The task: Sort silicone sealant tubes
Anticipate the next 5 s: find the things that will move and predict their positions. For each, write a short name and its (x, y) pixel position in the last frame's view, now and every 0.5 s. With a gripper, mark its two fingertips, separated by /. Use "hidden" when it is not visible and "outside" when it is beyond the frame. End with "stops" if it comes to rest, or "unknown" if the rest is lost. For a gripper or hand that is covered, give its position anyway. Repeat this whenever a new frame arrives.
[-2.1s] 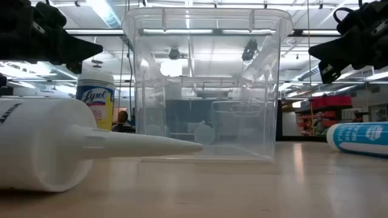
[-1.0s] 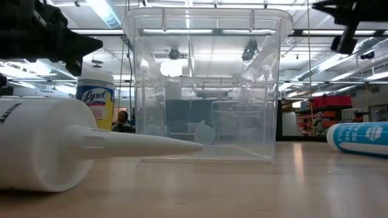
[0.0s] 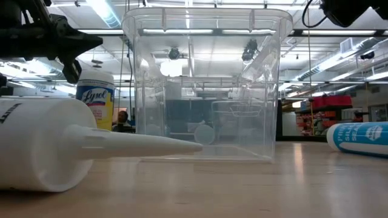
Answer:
orange and white sealant tube: hidden hidden hidden hidden hidden hidden (375, 94) (369, 68) (355, 43) (329, 34) (288, 30)
robot's left gripper: (103, 42)/(103, 42) (103, 42)/(103, 42) (103, 42)/(103, 42) (103, 42)/(103, 42) (103, 42)/(103, 42) (103, 41)/(103, 41) (103, 35)/(103, 35) (102, 23)/(102, 23) outside outside outside
robot's right gripper: outside outside outside outside outside outside outside (382, 73)/outside (325, 44)/(335, 50) (287, 12)/(295, 20) (265, 5)/(276, 10)

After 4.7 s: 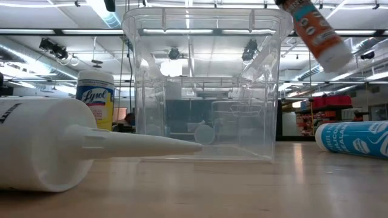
orange and white sealant tube: (315, 31) (270, 30) (244, 41) (240, 69) (234, 90) (229, 103) stops
robot's left gripper: outside outside outside (108, 2)/outside (108, 6)/outside (107, 10)/outside (107, 11)/outside (107, 11)/outside (107, 11)/outside (107, 10)/outside outside
robot's right gripper: (277, 5)/(286, 12) (252, 2)/(262, 6) (231, 24)/(240, 28) (231, 54)/(240, 56) (222, 78)/(231, 78) (220, 83)/(229, 85) (219, 87)/(230, 88) (219, 86)/(230, 87) (220, 78)/(233, 80) (224, 54)/(237, 57) (244, 11)/(256, 20)

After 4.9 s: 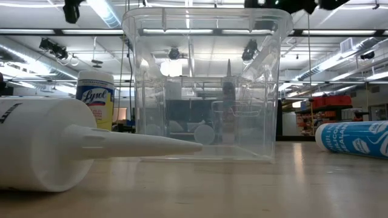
orange and white sealant tube: (64, 144) (64, 144) (64, 144) (64, 144) (64, 144) (64, 144) (64, 144) (64, 144) (64, 144) (65, 142) (72, 93)
robot's left gripper: outside outside outside outside outside (50, 15)/outside (1, 78)/outside (7, 97)/outside outside outside outside
robot's right gripper: (240, 19)/(252, 26) outside/(261, 13) outside/(265, 11) outside/(264, 13) outside/(266, 10) outside/(271, 11) outside/(273, 11) stops

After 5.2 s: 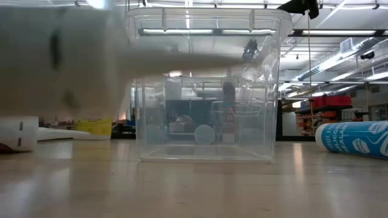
orange and white sealant tube: (76, 61) hidden hidden hidden hidden hidden hidden hidden hidden hidden (245, 21)
robot's right gripper: outside/(274, 11) outside/(275, 1) outside outside outside outside outside outside outside outside outside

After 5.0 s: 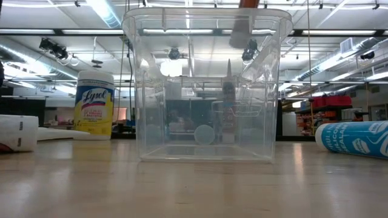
orange and white sealant tube: (245, 21) (243, 39) (242, 57) (241, 76) (246, 96) (246, 102) stops
robot's right gripper: outside (238, 21)/(247, 26) (223, 39)/(232, 43) (232, 53)/(241, 56) (239, 67)/(249, 69) (240, 74)/(250, 75) (239, 79)/(249, 79) (236, 78)/(248, 79) (240, 66)/(253, 68) (246, 39)/(259, 43) (244, 11)/(256, 18)

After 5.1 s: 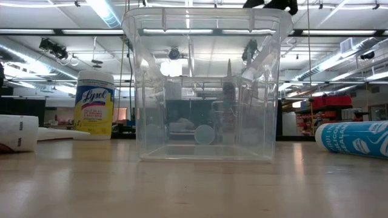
orange and white sealant tube: (27, 134) (27, 134) (27, 134) (27, 134) (27, 134) (27, 134) (31, 133) (43, 93) (58, 43) hidden hidden
robot's left gripper: outside (79, 24)/(83, 6) (29, 71)/(28, 67) outside outside outside outside outside/(6, 110) (66, 58)/(79, 40) (117, 1)/outside outside
robot's right gripper: (244, 9)/(256, 15) outside/(261, 3) outside outside outside outside outside outside outside outside outside

